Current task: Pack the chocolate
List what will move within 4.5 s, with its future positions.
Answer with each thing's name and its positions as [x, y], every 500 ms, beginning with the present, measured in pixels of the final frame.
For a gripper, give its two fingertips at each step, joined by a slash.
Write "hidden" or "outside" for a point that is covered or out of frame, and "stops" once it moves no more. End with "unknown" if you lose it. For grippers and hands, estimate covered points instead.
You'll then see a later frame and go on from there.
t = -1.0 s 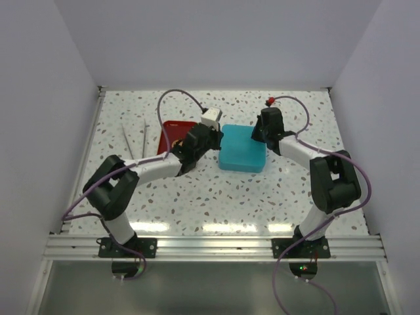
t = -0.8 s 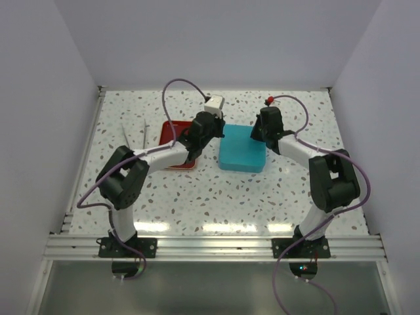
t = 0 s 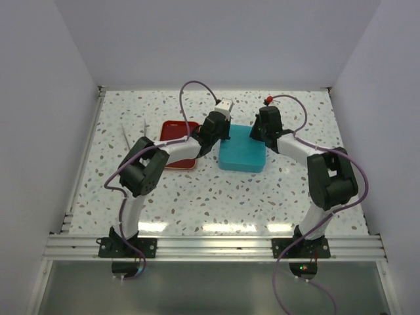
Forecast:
robot's left gripper: [229, 127]/[229, 127] [228, 127]/[228, 127] [228, 128]/[228, 128] [228, 130]/[228, 130] [229, 131]/[229, 131] [231, 133]/[231, 133] [227, 136]/[229, 137] [192, 114]/[214, 119] [145, 133]/[171, 135] [142, 136]/[168, 138]
robot's right gripper: [253, 133]/[253, 133] [252, 132]/[252, 132] [254, 135]/[254, 135] [241, 144]/[242, 144] [228, 145]/[229, 145] [227, 143]/[227, 143] [233, 148]/[233, 148] [248, 137]/[271, 138] [277, 141]/[301, 146] [278, 144]/[302, 149]

